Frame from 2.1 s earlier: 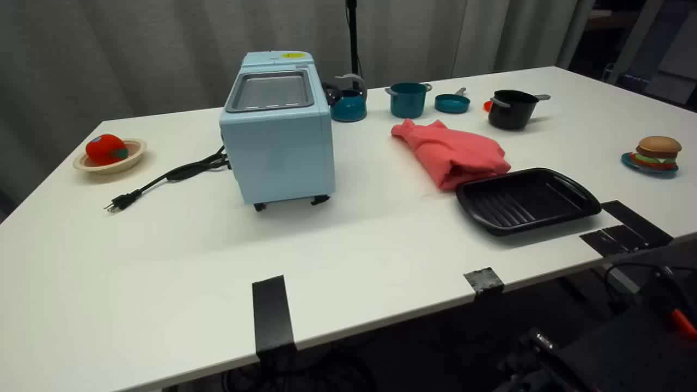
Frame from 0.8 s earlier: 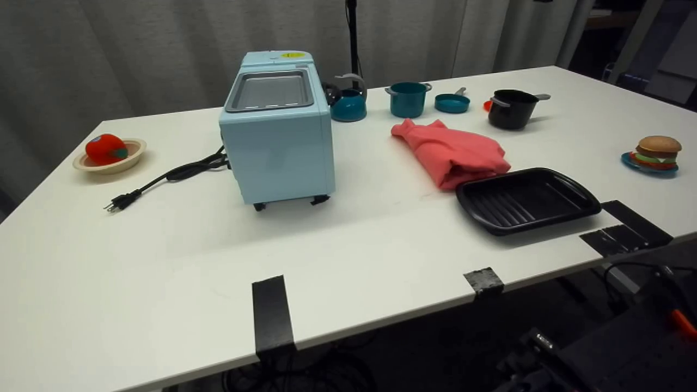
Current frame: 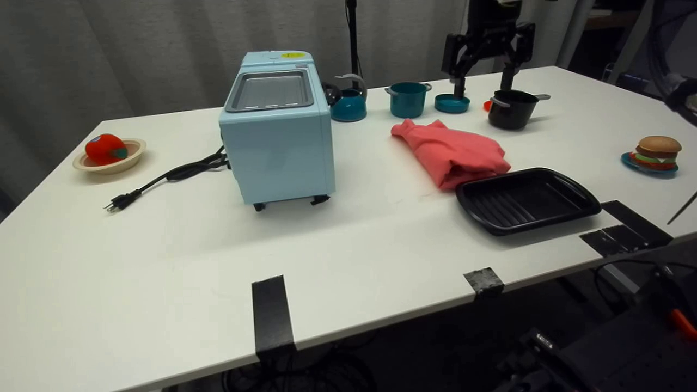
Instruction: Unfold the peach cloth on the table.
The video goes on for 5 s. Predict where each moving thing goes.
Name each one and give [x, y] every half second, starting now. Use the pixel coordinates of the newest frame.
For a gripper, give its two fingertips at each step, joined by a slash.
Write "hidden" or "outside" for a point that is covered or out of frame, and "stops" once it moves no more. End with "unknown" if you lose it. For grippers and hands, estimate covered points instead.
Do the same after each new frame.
peach cloth: [453, 154] [453, 154] [453, 154] [453, 154] [453, 154] [453, 154] [451, 153] [447, 148] [442, 143] [430, 134] [408, 137]
gripper: [504, 90]/[461, 99] [507, 112]/[467, 121] [506, 110]/[466, 119] [512, 111]/[472, 116] [509, 137]/[471, 137] [494, 152]/[465, 150] [480, 149]/[472, 148] [478, 128]/[477, 128] [446, 98]/[445, 97] [406, 79]/[404, 79] [380, 77]/[378, 76]

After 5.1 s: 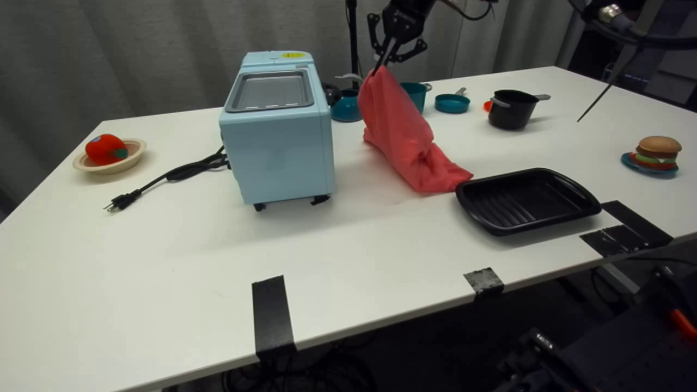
peach cloth: [405, 137] [404, 146] [402, 155] [401, 161] [401, 161] [401, 162] [401, 159] [402, 151] [402, 150] [402, 169] [405, 176]
gripper: [379, 79]/[376, 78] [395, 90]/[371, 78] [420, 106]/[384, 90] [430, 147]/[396, 136] [434, 144]/[401, 133] [430, 154]/[409, 149] [418, 137]/[416, 136] [408, 99]/[407, 98] [414, 103]/[413, 102] [431, 127]/[421, 125] [447, 109]/[421, 106]

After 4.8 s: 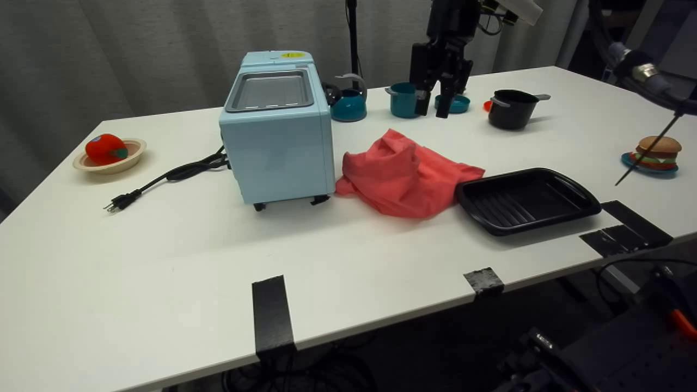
peach cloth: [405, 176] [405, 176] [405, 176] [406, 175] [411, 164] [424, 147] [429, 143] [435, 140] stops
gripper: [442, 118]/[424, 116] [446, 118]/[412, 115] [436, 153]/[401, 151] [433, 168]/[398, 167] [439, 162]/[405, 161] [453, 148]/[422, 145] [467, 138]/[436, 137] [471, 115]/[439, 114] [455, 114]/[424, 112] [452, 124]/[421, 122] [444, 133]/[423, 131]

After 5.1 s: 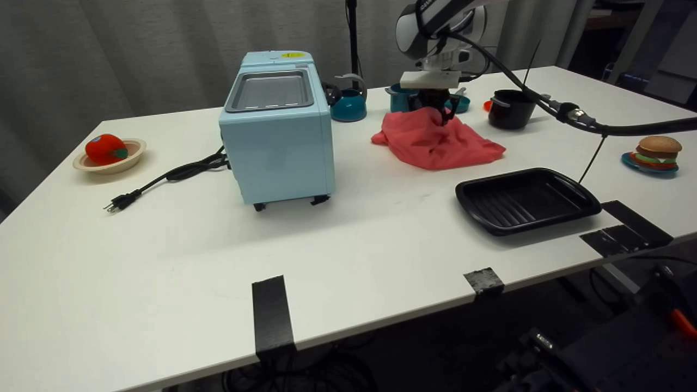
peach cloth: [436, 139] [436, 139] [436, 135] [439, 133] [441, 134] [440, 143] [439, 151] stops
gripper: [442, 132]/[423, 130] [435, 125]/[431, 124] [436, 102]/[433, 102] [454, 81]/[450, 81] [472, 98]/[467, 99] [499, 118]/[468, 122] [490, 110]/[446, 112] [459, 122]/[422, 119] [444, 134]/[414, 131] [441, 136]/[429, 135] [443, 122]/[440, 122]

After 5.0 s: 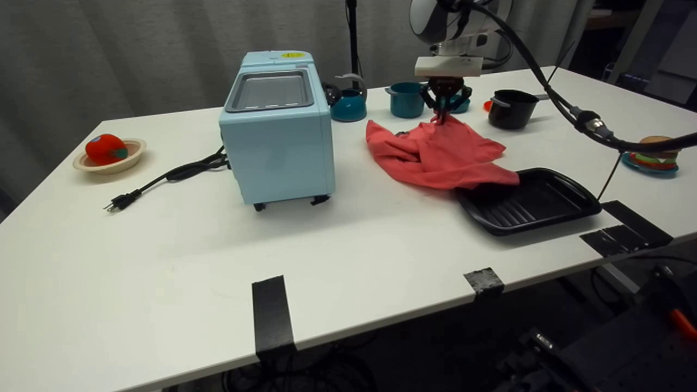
peach cloth: [440, 155] [444, 154] [452, 157] [461, 158] [467, 159] stops
gripper: [443, 122]/[440, 122] [491, 110]/[488, 111] [564, 128]/[560, 129] [604, 143]/[591, 150] [594, 115]/[555, 134] [572, 90]/[524, 106] [529, 108]/[488, 120] [516, 120]/[482, 131] [504, 134]/[482, 148] [495, 158]/[491, 175] [494, 169]/[501, 184]

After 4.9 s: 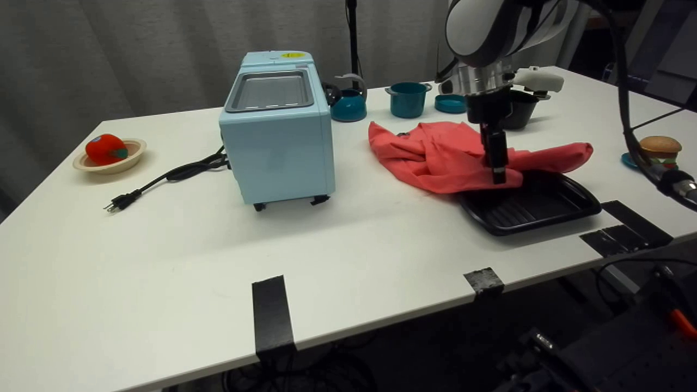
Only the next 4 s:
peach cloth: [467, 159] [467, 159] [467, 162] [468, 166] [468, 170] [465, 179] [462, 185] stops
gripper: [493, 167]/[501, 182] [499, 177]/[503, 182] [506, 180]/[506, 181] [481, 161]/[481, 161] [450, 154]/[449, 154] [443, 154]/[433, 156] [476, 112]/[453, 120] [512, 65]/[485, 71] [531, 43]/[500, 46]

